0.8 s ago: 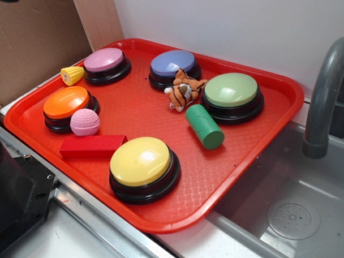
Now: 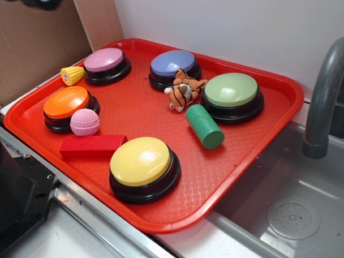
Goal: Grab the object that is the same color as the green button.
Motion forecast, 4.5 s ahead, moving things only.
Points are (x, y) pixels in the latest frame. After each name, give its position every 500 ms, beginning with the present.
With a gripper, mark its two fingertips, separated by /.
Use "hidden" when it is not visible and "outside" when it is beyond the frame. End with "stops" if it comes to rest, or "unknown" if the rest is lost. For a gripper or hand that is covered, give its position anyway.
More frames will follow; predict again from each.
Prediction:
green cylinder block: (205, 127) (205, 127) (205, 127) (205, 127) (203, 127) (199, 126) (195, 126) (167, 77) (136, 32) (130, 68)
robot's right gripper: (26, 1)/(58, 7) (100, 16)/(149, 15) (150, 69)/(200, 62) (186, 113)/(233, 107) (189, 131)/(236, 127) (186, 137)/(221, 134) (182, 140)/(215, 135) (164, 90)/(196, 89) (138, 38)/(164, 38) (113, 21)/(143, 23)

